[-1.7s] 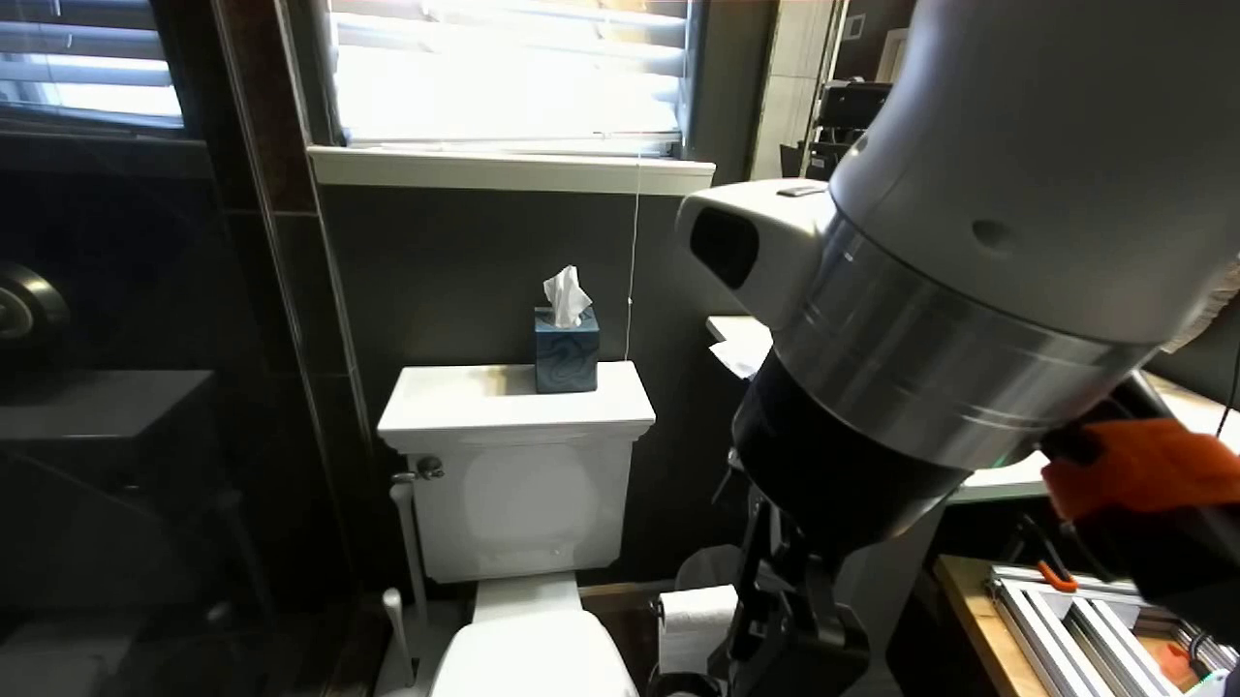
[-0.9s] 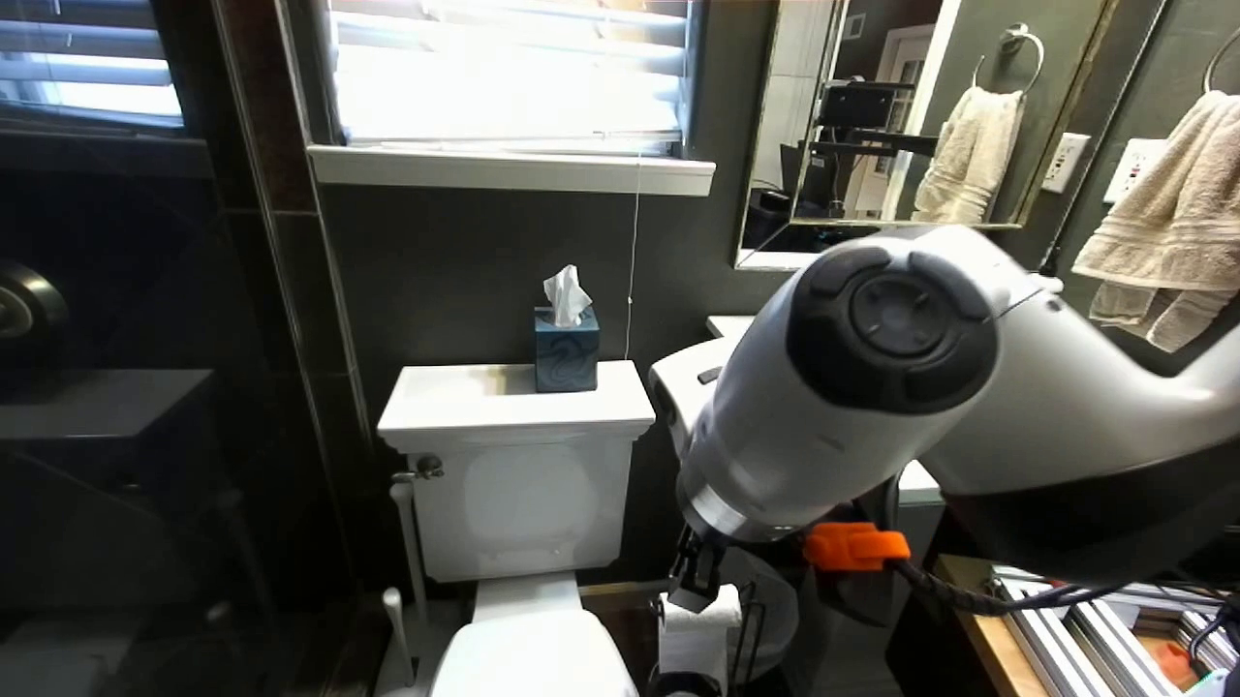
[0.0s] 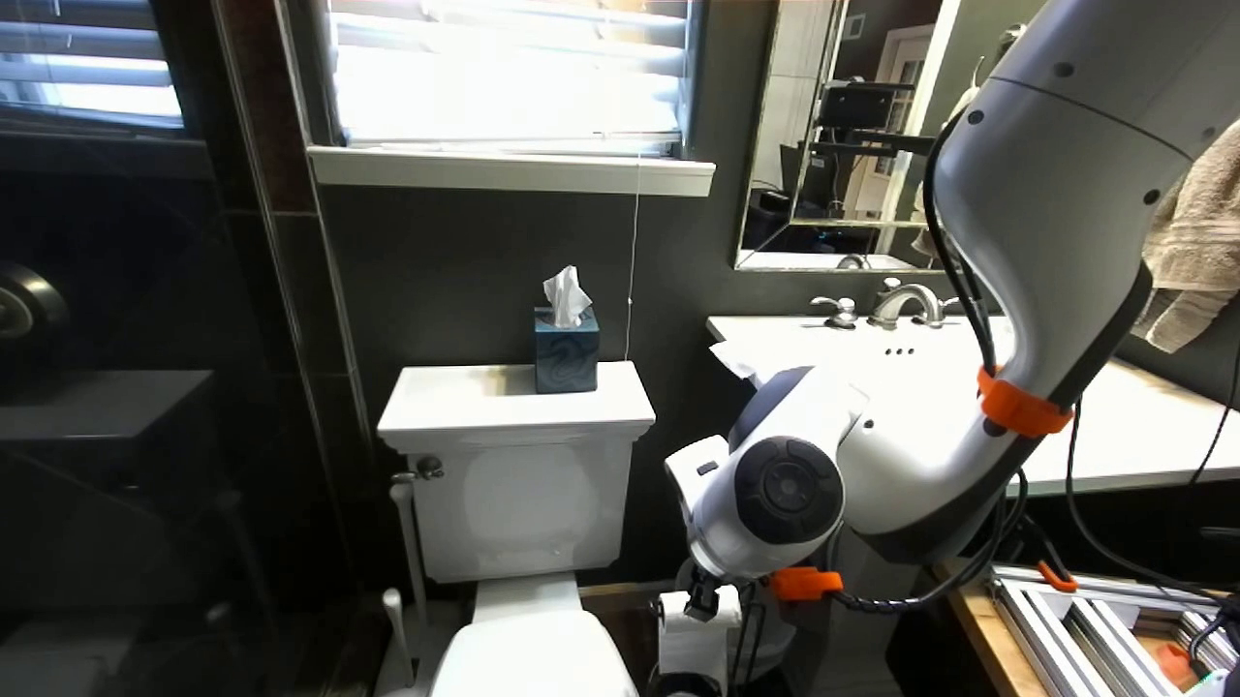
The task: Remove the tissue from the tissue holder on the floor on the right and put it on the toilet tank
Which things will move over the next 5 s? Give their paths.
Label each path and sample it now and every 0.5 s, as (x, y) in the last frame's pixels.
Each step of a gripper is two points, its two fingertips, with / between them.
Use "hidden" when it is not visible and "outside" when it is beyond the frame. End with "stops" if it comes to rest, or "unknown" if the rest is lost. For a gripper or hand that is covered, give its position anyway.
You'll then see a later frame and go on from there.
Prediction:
white toilet paper roll: (697, 631) (697, 631) (697, 631) (697, 631) (694, 633) (690, 634) (686, 635) (680, 633) (674, 632) (663, 629) (640, 621)
gripper: (711, 519)/(693, 587) (726, 533)/(709, 599) (738, 570)/(718, 633) (706, 585)/(693, 647) (693, 573)/(681, 632) (693, 578)/(682, 633) (688, 584)/(677, 636) (682, 584)/(673, 623) (678, 584)/(669, 620) (664, 583)/(653, 618) (647, 571)/(633, 605)

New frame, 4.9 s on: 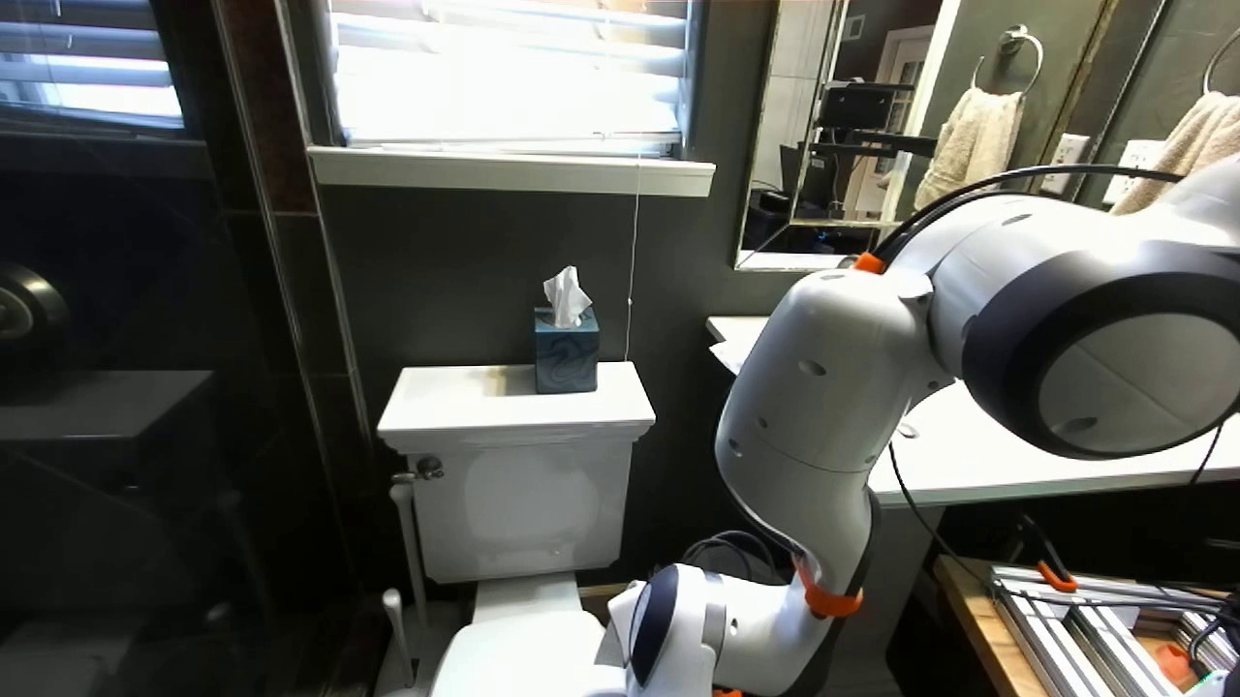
white toilet paper roll: (647, 623) (622, 616) (603, 610) (568, 598) (528, 575) (499, 506) (501, 493) (481, 379) (494, 347) (507, 361) (508, 363)
gripper: (653, 574)/(640, 610) (632, 567)/(619, 598) (620, 562)/(606, 590) (602, 555)/(588, 580) (556, 534)/(546, 545) (514, 465)/(502, 476) (515, 457)/(503, 467) (497, 344)/(483, 348) (510, 318)/(497, 318) (524, 339)/(512, 337) (534, 352)/(522, 350)

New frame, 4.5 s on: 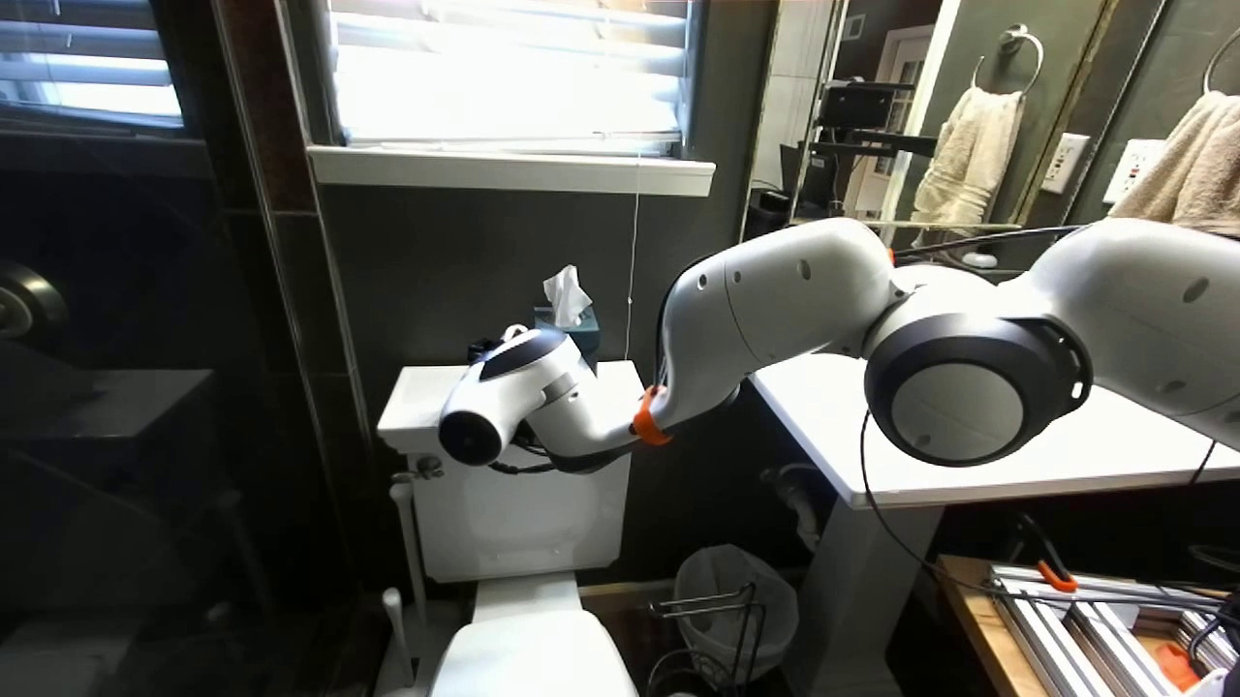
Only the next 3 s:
gripper: (525, 340)/(513, 339) (534, 352)/(522, 350) (544, 349)/(506, 343) (544, 343)/(494, 340) (488, 337)/(433, 345) (471, 356)/(418, 377) (463, 380)/(414, 409)

